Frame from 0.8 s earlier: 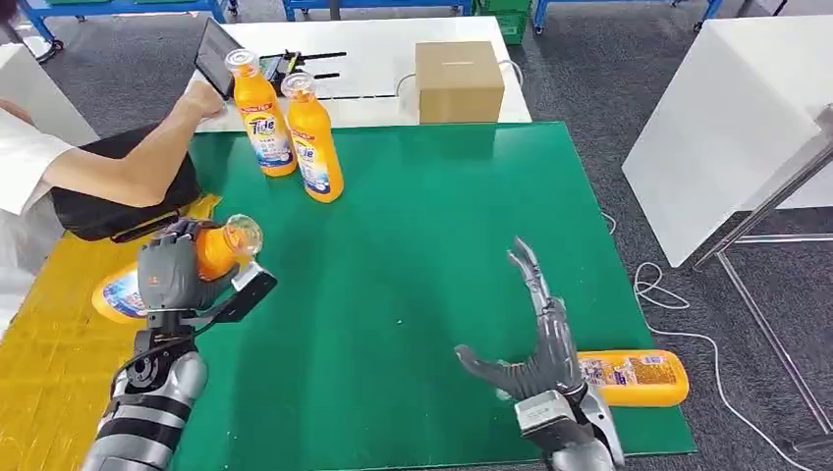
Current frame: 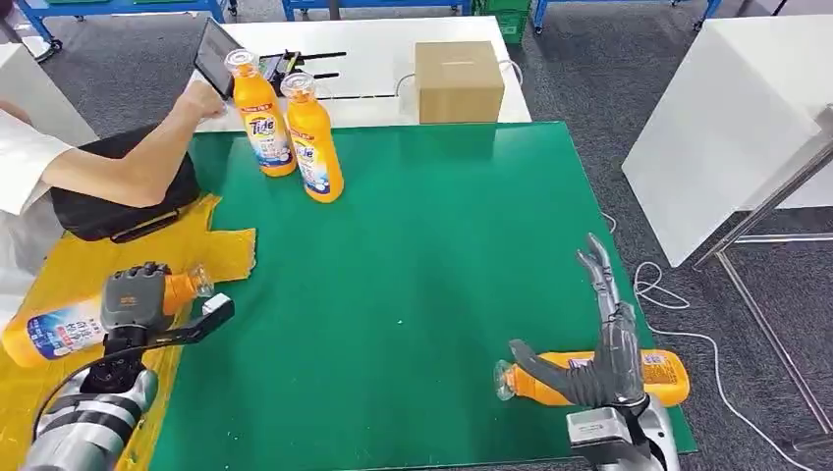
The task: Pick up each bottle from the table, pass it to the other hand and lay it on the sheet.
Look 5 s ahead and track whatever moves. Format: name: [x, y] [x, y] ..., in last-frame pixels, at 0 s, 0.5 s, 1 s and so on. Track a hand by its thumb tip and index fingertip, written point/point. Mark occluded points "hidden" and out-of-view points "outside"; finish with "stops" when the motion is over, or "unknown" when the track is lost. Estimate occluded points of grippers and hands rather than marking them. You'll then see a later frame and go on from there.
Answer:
orange detergent bottle: [104, 317] [111, 282] [118, 247] stops
orange detergent bottle: [596, 377] [596, 377] [596, 377] [596, 377] [596, 377] [596, 377] [596, 377] [591, 372] [586, 367] [566, 352] [502, 308]
left robot hand: [176, 314]/[164, 265] [169, 312]/[161, 246] [180, 311]/[168, 245] [213, 271]/[164, 210] [224, 244]/[145, 179] [231, 241]/[149, 171] [241, 248]/[160, 177] [250, 250]/[174, 178] [259, 251]/[187, 180] [270, 264]/[206, 191] [295, 321]/[259, 235]
right robot hand: [513, 342]/[590, 234] [517, 340]/[596, 233] [518, 337]/[599, 232] [520, 350]/[573, 247] [591, 411]/[590, 317] [640, 440]/[622, 352] [644, 429]/[638, 344] [628, 411]/[620, 333] [616, 396]/[606, 327] [602, 387]/[593, 327] [531, 353]/[533, 291]

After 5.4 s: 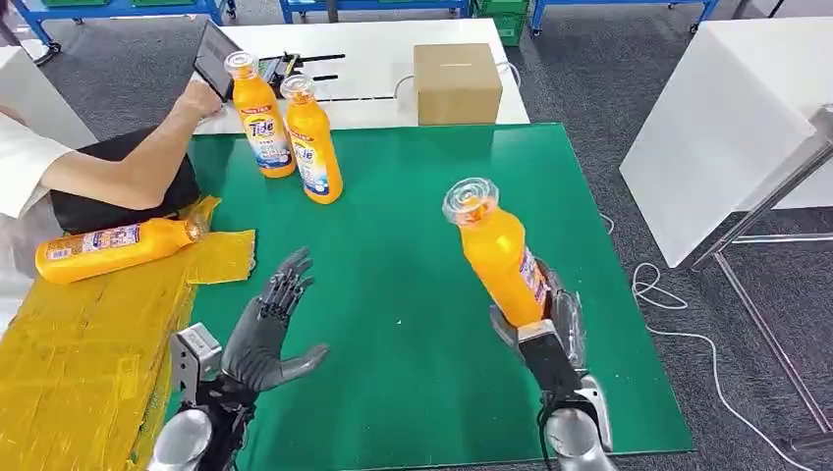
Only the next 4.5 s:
orange detergent bottle: [502, 258] [464, 258] [426, 259] [393, 272] [360, 286] [328, 299] [287, 266] [234, 269] [179, 281] [124, 293]
left robot hand: [325, 347]/[306, 248] [357, 336]/[337, 239] [388, 324]/[368, 229] [380, 320]/[350, 241] [372, 317]/[331, 252] [364, 314]/[312, 264] [333, 277]/[264, 234] [283, 279]/[228, 235] [229, 291]/[195, 245] [174, 303]/[163, 255]
right robot hand: [493, 310]/[531, 256] [460, 312]/[493, 256] [427, 314]/[456, 255] [403, 325]/[416, 258] [380, 337]/[376, 260] [357, 349]/[336, 263] [360, 380]/[370, 290] [397, 366]/[428, 272] [443, 340]/[490, 242] [489, 314]/[553, 212]

